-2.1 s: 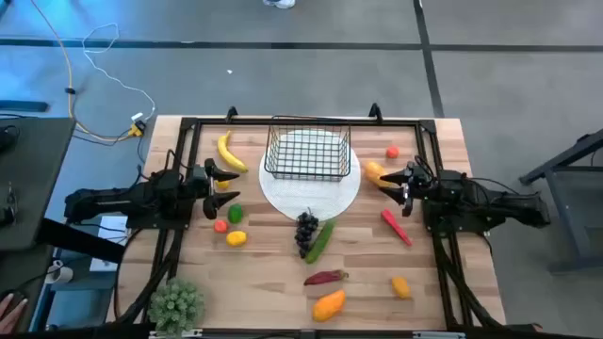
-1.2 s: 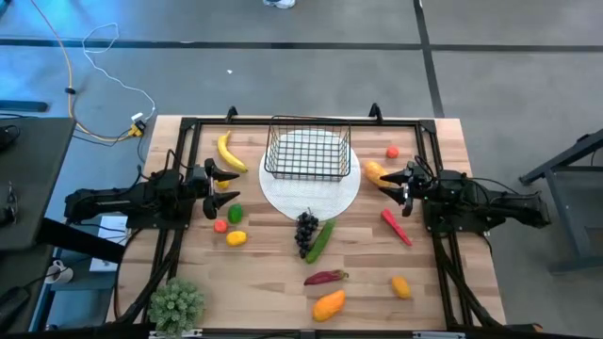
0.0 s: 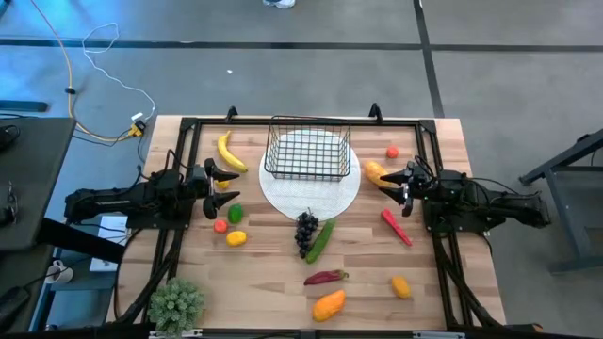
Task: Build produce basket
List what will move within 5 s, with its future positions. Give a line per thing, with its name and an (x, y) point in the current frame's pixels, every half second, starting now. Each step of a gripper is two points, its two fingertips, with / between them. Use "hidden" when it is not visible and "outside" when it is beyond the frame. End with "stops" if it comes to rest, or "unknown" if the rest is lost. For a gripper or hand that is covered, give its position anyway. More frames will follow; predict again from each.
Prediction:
robot's left gripper: (240, 177)/(241, 193) (240, 177)/(241, 193) (240, 177)/(240, 184) (234, 167)/(231, 172) (223, 169)/(223, 179) (228, 174)/(229, 187) (221, 187)/(223, 201) (215, 199)/(217, 216) (211, 213)/(211, 231) (216, 218)/(213, 237) (223, 221)/(221, 239)

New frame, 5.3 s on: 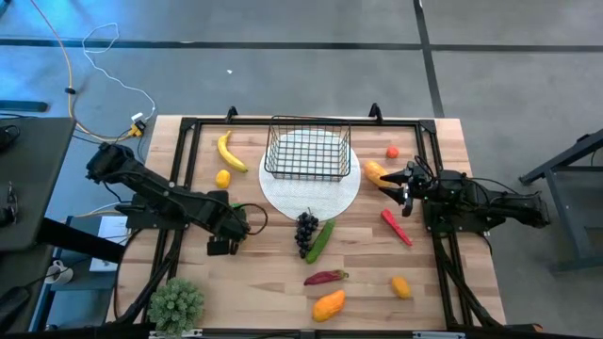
small red tomato: hidden hidden hidden (220, 226) (220, 226) hidden hidden hidden hidden (275, 121) hidden
robot's left gripper: (223, 216)/(223, 234) (218, 216)/(217, 234) (218, 219)/(218, 236) (221, 215)/(221, 232) (221, 220)/(221, 231) (219, 225)/(220, 231) (220, 216)/(222, 223) (236, 194)/(240, 201) (263, 145)/(268, 150) (280, 116)/(285, 121) (287, 132)/(292, 137)

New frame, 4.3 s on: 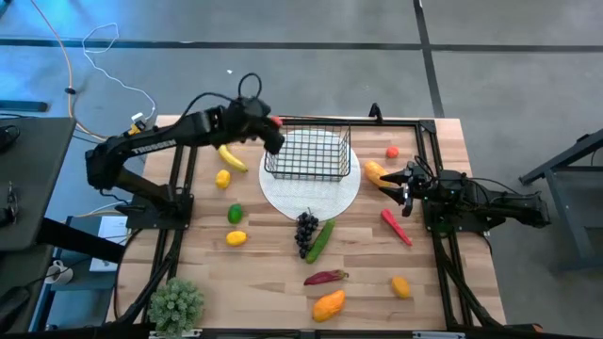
small red tomato: (275, 121) hidden hidden hidden hidden hidden hidden (287, 159) stops
robot's left gripper: (274, 119)/(279, 124) (286, 125)/(291, 130) (286, 139)/(291, 144) (282, 153)/(287, 158) (281, 157)/(287, 163) (281, 156)/(288, 164) (284, 151)/(291, 159) (282, 165)/(288, 174) (276, 178)/(282, 189) (263, 185)/(268, 196) (258, 182)/(263, 193)
robot's right gripper: (378, 187)/(379, 179) (378, 185)/(379, 178) (379, 183)/(380, 177) (379, 183)/(380, 177) (379, 183)/(380, 177) (379, 183)/(380, 177) (387, 177)/(388, 171) (393, 191)/(396, 186) (391, 210)/(397, 206) (391, 221)/(399, 216) (392, 229)/(400, 224)

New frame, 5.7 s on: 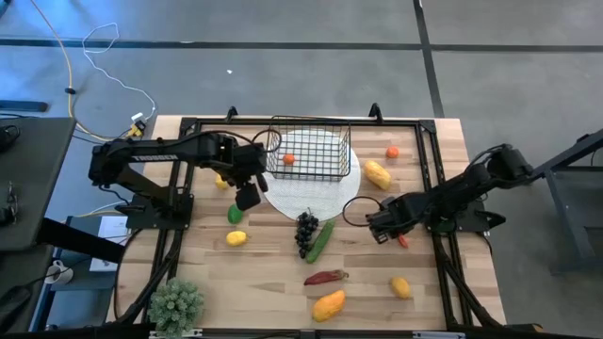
bright red chili pepper: (394, 229) (378, 227) (352, 201) (338, 162) (327, 159) (318, 157) (322, 160) (323, 163) stops
robot's left gripper: (249, 179)/(253, 191) (240, 163)/(245, 174) (225, 149)/(232, 160) (225, 149)/(233, 159) (225, 149)/(233, 159) (226, 150)/(234, 159) (228, 157)/(238, 167) (227, 159)/(241, 171) (229, 170)/(242, 182) (227, 179)/(243, 189) (226, 202)/(244, 209)
robot's right gripper: (394, 232)/(396, 232) (375, 231)/(375, 231) (349, 204)/(349, 204) (332, 156)/(332, 156) (319, 147)/(319, 147) (320, 161)/(320, 160) (322, 165)/(322, 165) (325, 167)/(325, 166) (325, 171)/(326, 166) (323, 163)/(325, 156) (324, 147)/(325, 140)

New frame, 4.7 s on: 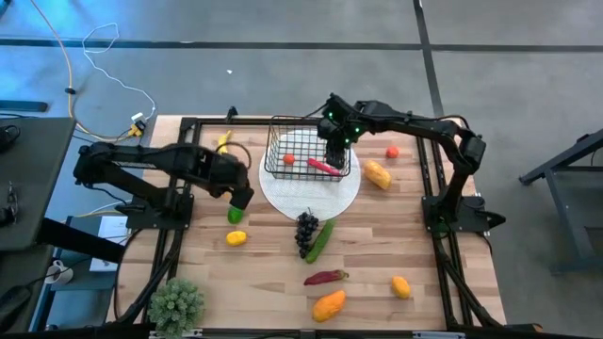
small red tomato: (288, 159) (288, 159) (288, 159) (288, 159) (288, 159) (288, 159) (288, 159) (288, 159) (288, 159) (288, 163) (287, 171)
green lime: (235, 214) (235, 214) (235, 214) (235, 215) hidden hidden hidden hidden (285, 132) (286, 135) (289, 142)
robot's left gripper: (224, 189)/(241, 199) (225, 206)/(243, 213) (225, 210)/(243, 216) (225, 211)/(241, 216) (237, 212)/(244, 215) (262, 189)/(270, 192) (270, 151)/(278, 155) (280, 132)/(286, 137) (280, 134)/(286, 141) (279, 133)/(286, 142) (278, 128)/(285, 137)
robot's right gripper: (325, 156)/(326, 149) (324, 144)/(326, 137) (326, 144)/(327, 137) (326, 144)/(328, 137) (331, 144)/(332, 137) (337, 131)/(339, 124) (338, 126)/(342, 119) (340, 127)/(345, 122) (353, 137)/(360, 133) (369, 145)/(376, 140) (387, 135)/(395, 130)

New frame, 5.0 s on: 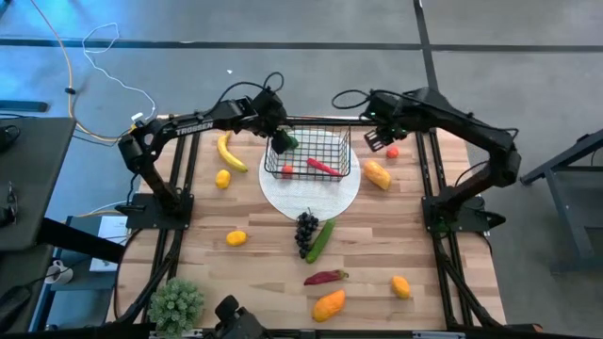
yellow-orange potato: (377, 174) (377, 174) (377, 174) (377, 174) (377, 174) (377, 174) (376, 158) (364, 124) (343, 108) (323, 126) (324, 139)
robot's left gripper: (278, 128)/(285, 137) (283, 110)/(291, 120) (283, 108)/(291, 119) (283, 109)/(291, 118) (283, 109)/(291, 118) (281, 106)/(289, 116) (274, 105)/(283, 114) (273, 105)/(282, 113) (264, 116)/(273, 123) (254, 122)/(263, 130) (252, 123)/(261, 131)
robot's right gripper: (387, 135)/(395, 130) (398, 144)/(409, 140) (383, 165)/(398, 157) (376, 175)/(388, 165) (375, 182)/(387, 172) (379, 182)/(385, 177) (378, 170)/(386, 166) (365, 132)/(373, 127) (340, 111)/(345, 104) (324, 136)/(328, 129) (328, 148)/(332, 143)

